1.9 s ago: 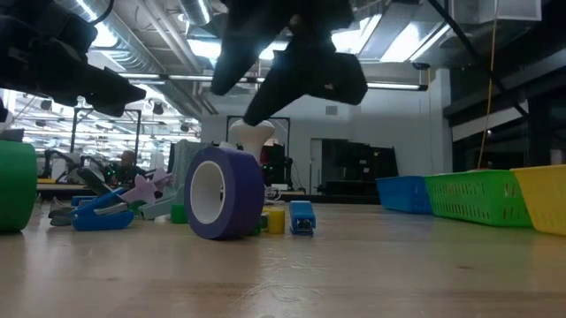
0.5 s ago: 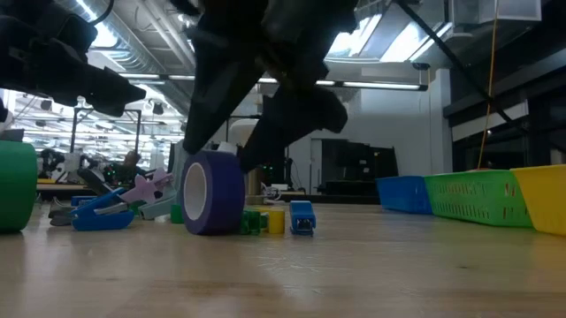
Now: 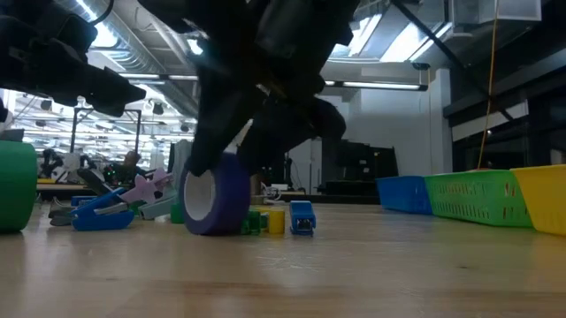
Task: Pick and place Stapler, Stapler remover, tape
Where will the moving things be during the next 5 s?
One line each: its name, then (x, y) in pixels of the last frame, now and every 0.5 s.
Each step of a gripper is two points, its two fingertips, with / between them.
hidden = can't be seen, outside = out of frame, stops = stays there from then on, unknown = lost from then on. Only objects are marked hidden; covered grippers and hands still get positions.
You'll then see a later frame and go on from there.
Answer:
purple tape roll: (215, 193) (260, 168) (319, 83) (427, 77) (495, 106) (501, 160) (492, 169) (486, 178) hidden hidden hidden
small green stapler: (250, 221) (262, 220) (267, 218) stops
robot's right gripper: (201, 154)/(232, 165) (262, 132)/(275, 136) (328, 54)/(332, 59) (440, 34)/(433, 39) (511, 87)/(499, 90) (511, 140)/(498, 140) (502, 149)/(490, 148) (497, 160)/(485, 158) (495, 160)/(480, 158) (479, 128)/(465, 129) (452, 87)/(440, 94)

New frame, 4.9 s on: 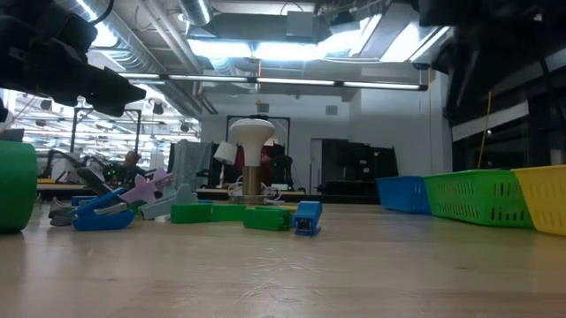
robot's left gripper: (142, 95)/(124, 86) (143, 95)/(124, 86) (143, 95)/(124, 86) (144, 88)/(126, 79) (137, 81)/(119, 55) (133, 78)/(114, 50) (129, 41)/(104, 7) (119, 45)/(92, 15) (75, 95)/(28, 68) (49, 139)/outside (41, 168)/outside
robot's right gripper: (461, 97)/(448, 102) (429, 67)/(421, 79) (453, 71)/(445, 86) (442, 78)/(436, 91) (435, 80)/(431, 93) (432, 81)/(429, 93) (432, 81)/(429, 93) (424, 83)/(422, 93) (417, 85)/(417, 95) stops

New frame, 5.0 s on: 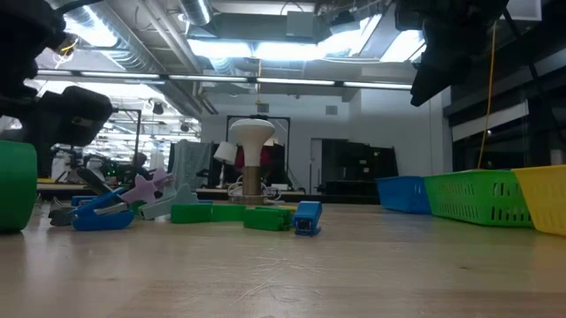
green tape roll: (9, 186) (74, 153) (211, 56) (287, 32) (327, 20) (333, 30) (380, 71) (472, 112) (524, 127) (522, 145) (521, 160)
robot's left gripper: (41, 171)/outside (73, 149)/(43, 142) (213, 34)/(209, 26) (287, 19)/(289, 10) (319, 14)/(319, 4) (318, 19)/(319, 6) (307, 50)/(309, 37) (290, 63)/(290, 52) stops
robot's right gripper: (415, 85)/(414, 95) (405, 77)/(405, 88) (369, 39)/(367, 54) (342, 17)/(343, 29) (342, 9)/(341, 23) (342, 9)/(340, 18) (384, 50)/(384, 62) (488, 80)/(493, 90) (524, 103)/(539, 105) (524, 128)/(541, 125) (522, 140)/(539, 136)

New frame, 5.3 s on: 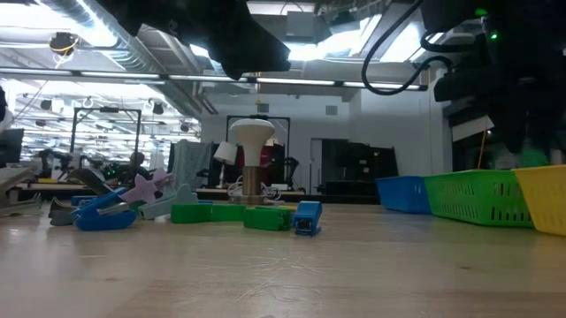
robot's left gripper: (289, 66)/(289, 56) (289, 66)/(289, 56) (281, 60)/(280, 49) (241, 59)/(241, 49) (222, 67)/(222, 58) (206, 81)/(205, 71) (205, 85)/(204, 75) (206, 86)/(205, 78) stops
robot's right gripper: (517, 141)/(544, 135) (515, 142)/(546, 134) (502, 143)/(514, 141) (487, 141)/(488, 143) (484, 140)/(480, 143) (457, 129)/(449, 131) (441, 27)/(416, 53) (481, 8)/(437, 41) (497, 18)/(456, 42) (504, 11)/(464, 32) (491, 36)/(457, 51)

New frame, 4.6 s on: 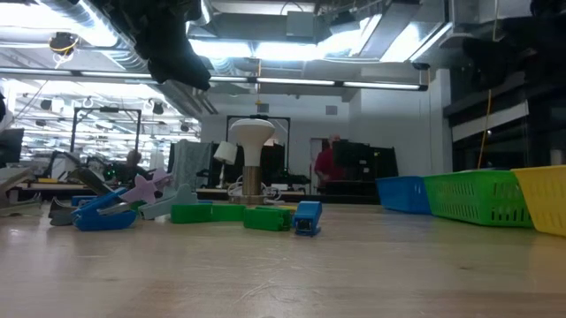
pink star staple remover: (147, 187) (147, 187) (147, 187) (147, 187) (147, 187) (147, 188) (146, 189) (168, 173) (238, 124) (311, 98) (362, 123)
robot's left gripper: (207, 87)/(207, 79) (214, 81)/(211, 78) (226, 62)/(227, 51) (202, 113)/(196, 104) (162, 155)/(154, 150) (167, 176)/(159, 173) (164, 174)/(161, 173) (166, 170)/(166, 170) (251, 103)/(251, 103) (305, 84)/(305, 84) (357, 107)/(357, 107)
robot's right gripper: (503, 13)/(464, 34) (486, 45)/(454, 58) (476, 57)/(449, 61) stops

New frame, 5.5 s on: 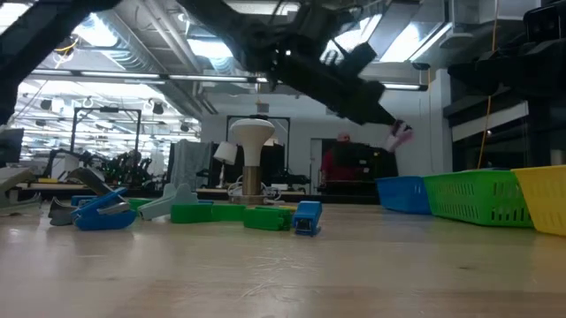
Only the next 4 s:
pink star staple remover: (399, 136) (413, 165) hidden hidden hidden hidden hidden hidden hidden
robot's left gripper: (391, 120)/(391, 120) (406, 148)/(406, 148) (398, 155)/(403, 157) (387, 174)/(393, 176) (379, 168)/(384, 170) (378, 157)/(377, 163) (386, 153)/(380, 164) (391, 172)/(385, 183) (387, 180)/(384, 185)

